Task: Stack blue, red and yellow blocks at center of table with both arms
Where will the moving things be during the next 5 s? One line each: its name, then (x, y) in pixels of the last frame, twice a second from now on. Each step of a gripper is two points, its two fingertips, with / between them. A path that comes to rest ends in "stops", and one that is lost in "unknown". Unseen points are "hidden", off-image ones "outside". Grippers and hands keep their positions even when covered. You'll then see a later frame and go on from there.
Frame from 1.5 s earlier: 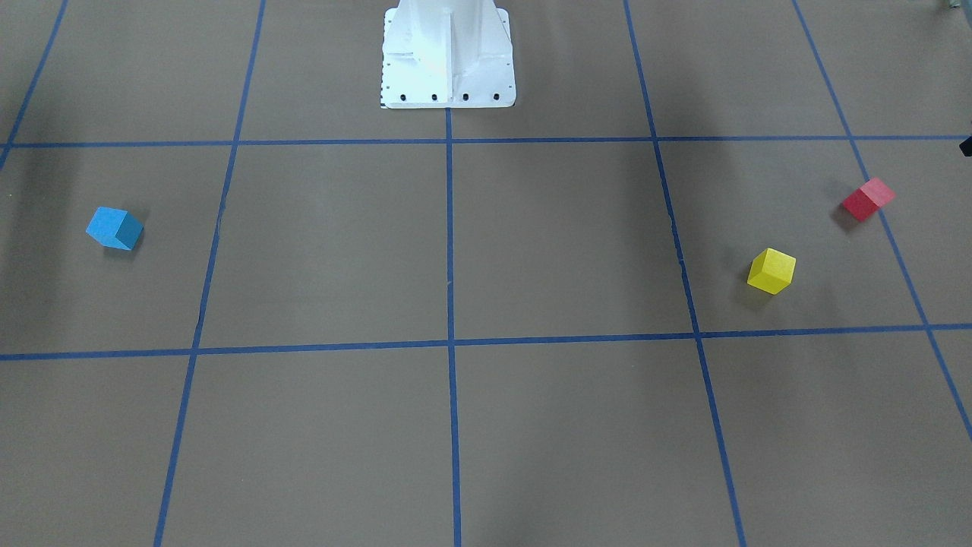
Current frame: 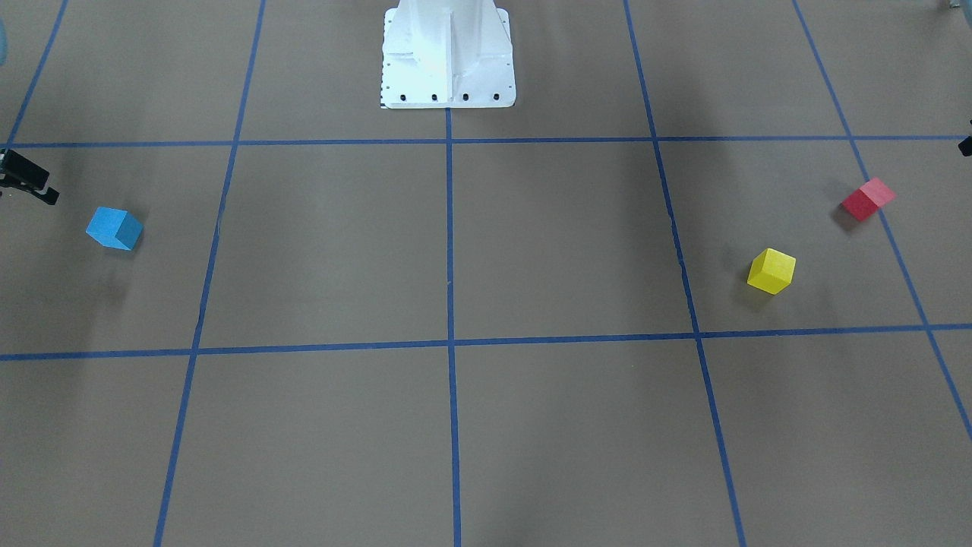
blue block: (115, 229) (115, 229) (115, 229) (115, 229) (114, 229) (113, 229) (146, 243) (223, 253) (316, 260) (409, 267) (442, 271)
robot's right gripper: (56, 201)/(3, 201) (114, 208)/(64, 205) (125, 217)/(73, 215) (131, 222)/(80, 219) (139, 232)/(89, 229) (136, 234)/(98, 231) (154, 236)/(125, 236) (285, 260)/(253, 260) (407, 270)/(375, 271) (454, 276)/(423, 277) (462, 277)/(432, 278)

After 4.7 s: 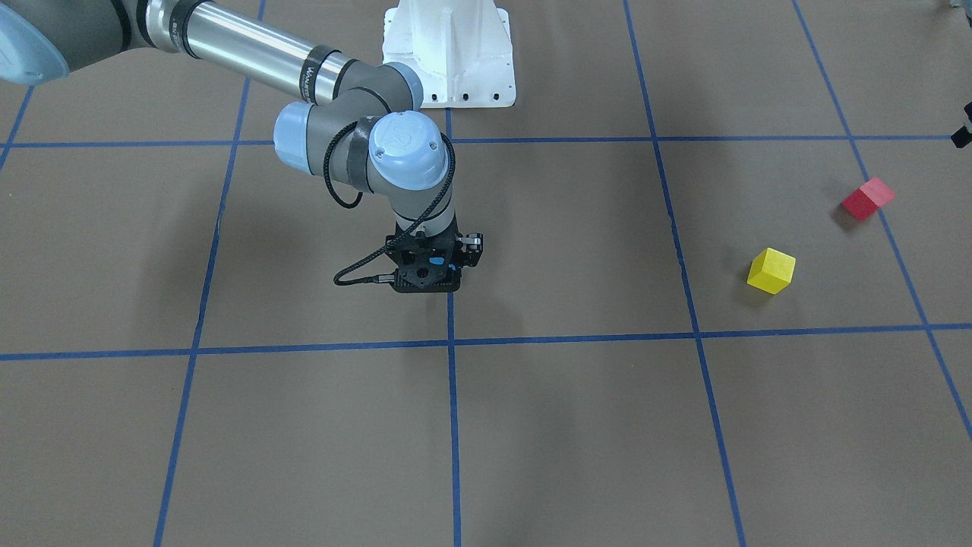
robot's left gripper: outside/(958, 142) outside/(958, 144) outside/(959, 145) outside/(958, 145) outside/(958, 145) outside/(958, 144) outside/(958, 144) outside/(958, 144) outside/(958, 144) outside/(936, 155) (889, 193)/(834, 194)
robot's right gripper: (457, 275)/(426, 276) (462, 279)/(432, 279) (462, 281)/(431, 282) (462, 281)/(432, 282) (462, 281)/(432, 281) (462, 280)/(432, 281) (461, 281)/(431, 281) (469, 280)/(432, 281) (481, 275)/(428, 276) (457, 256)/(402, 258) (369, 238)/(311, 240)

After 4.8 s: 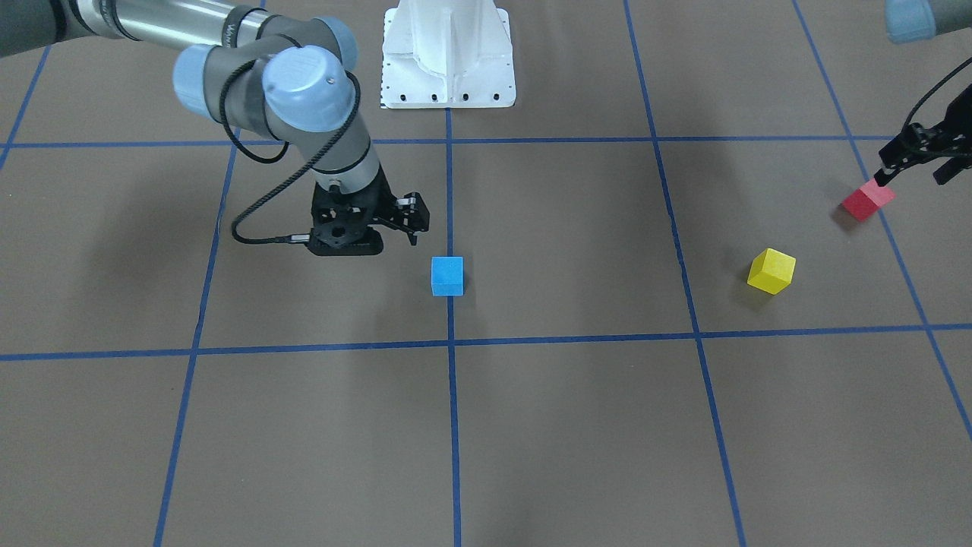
red block: (867, 199) (867, 199) (867, 199) (867, 199) (867, 199) (865, 200) (863, 201) (757, 209) (647, 217) (546, 240) (483, 253)
robot's left gripper: (933, 181)/(878, 182) (858, 198)/(804, 198) (886, 184)/(838, 191) (891, 184)/(855, 199) (889, 189)/(856, 208) (885, 195)/(856, 212) (876, 200)/(857, 211) (824, 205)/(802, 212) (676, 214)/(647, 216) (538, 266)/(505, 264) (478, 269)/(446, 268)
robot's right gripper: (412, 242)/(355, 243) (320, 239)/(261, 242) (307, 241)/(248, 244) (308, 241)/(249, 244) (306, 241)/(247, 244) (306, 241)/(247, 244) (306, 241)/(247, 244) (301, 242)/(241, 245) (278, 249)/(218, 250) (223, 258)/(161, 257) (198, 258)/(135, 257)

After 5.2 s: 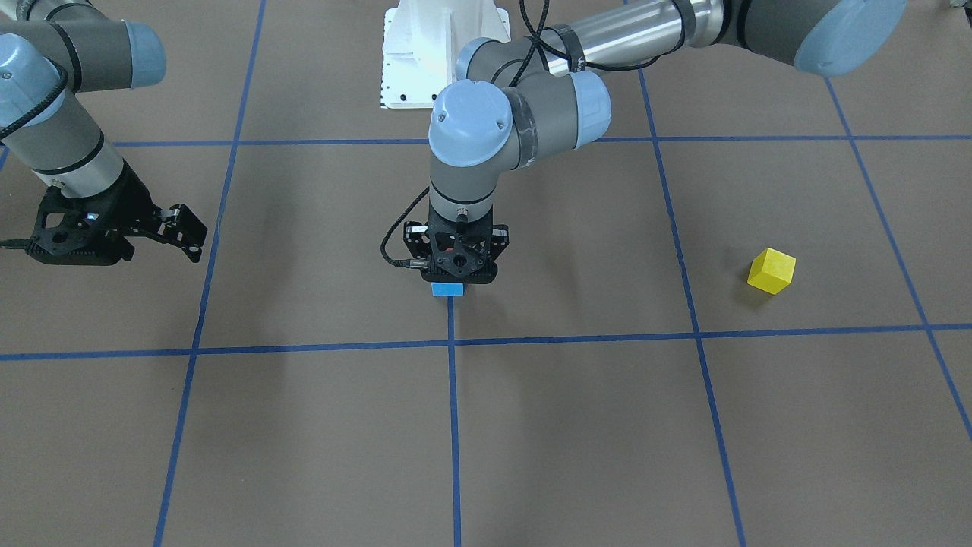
robot's left gripper: (469, 270)/(436, 269) (462, 270)/(430, 270) (463, 273)/(430, 273) (462, 272)/(430, 272) (462, 271)/(430, 272) (462, 272)/(431, 272) (463, 272)/(431, 272) (463, 271)/(431, 271) (468, 269)/(420, 269) (469, 259)/(411, 258) (556, 214)/(496, 207)

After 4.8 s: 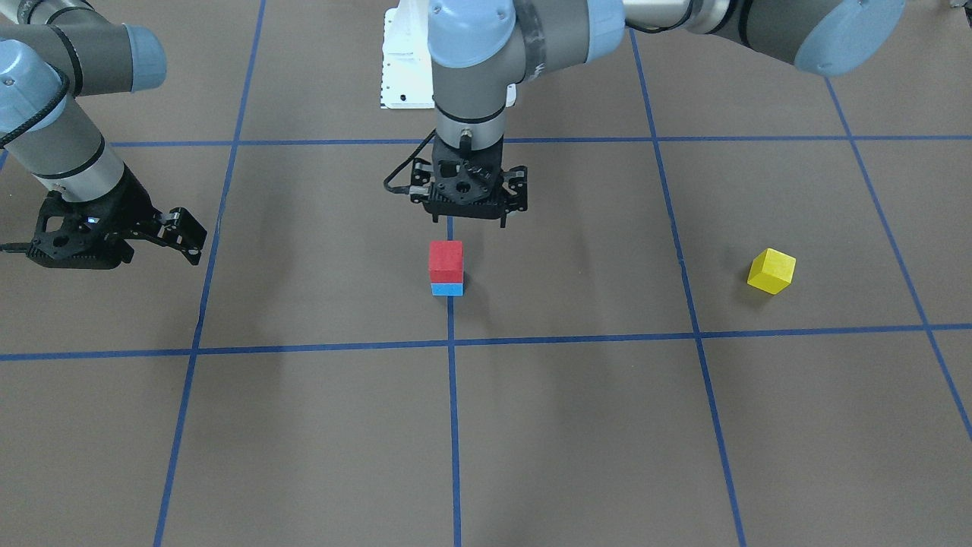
yellow block: (771, 270) (771, 270) (771, 270) (771, 270) (771, 270) (771, 270) (771, 270) (771, 270) (730, 259) (682, 245) (619, 239)
robot's left gripper: (499, 228)/(438, 223) (647, 213)/(587, 204) (766, 231)/(710, 216) (799, 242)/(744, 227) (791, 259)/(740, 242) (808, 269)/(756, 250) (809, 279)/(758, 260) (804, 286)/(754, 268) (797, 287)/(753, 272) (745, 266)/(716, 256) (601, 237)/(567, 232)
robot's right gripper: (196, 260)/(134, 259) (194, 260)/(132, 258) (193, 259)/(131, 258) (193, 260)/(131, 258) (194, 260)/(132, 258) (194, 260)/(132, 258) (195, 261)/(133, 258) (195, 262)/(133, 259) (198, 259)/(136, 257) (189, 254)/(127, 253) (95, 250)/(29, 253)

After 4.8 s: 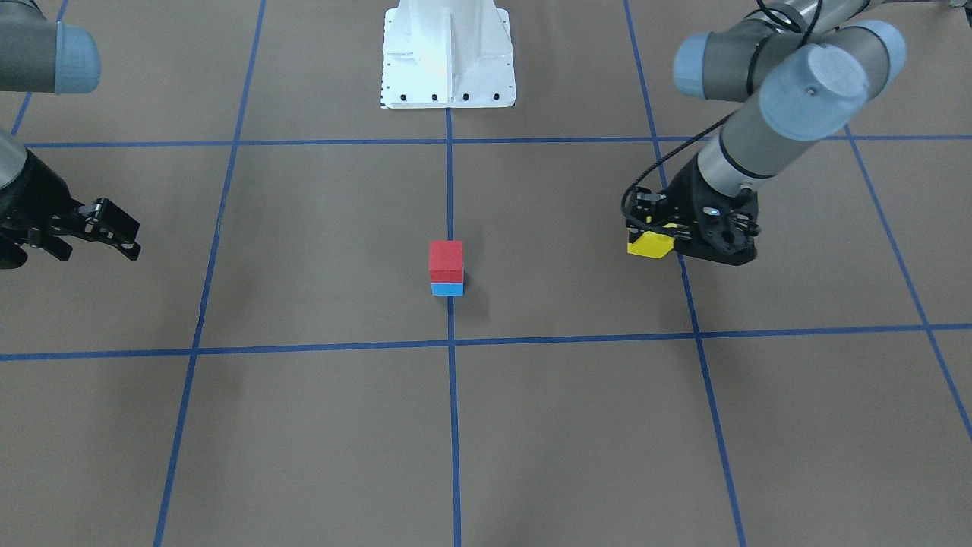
yellow block: (653, 237) (568, 241) (482, 246) (443, 249) stops
robot's left gripper: (671, 248)/(639, 241) (506, 228)/(471, 225) (458, 251)/(424, 251) (463, 261)/(428, 261) stops
robot's right gripper: (140, 254)/(76, 255) (40, 241)/outside (24, 235)/outside stops

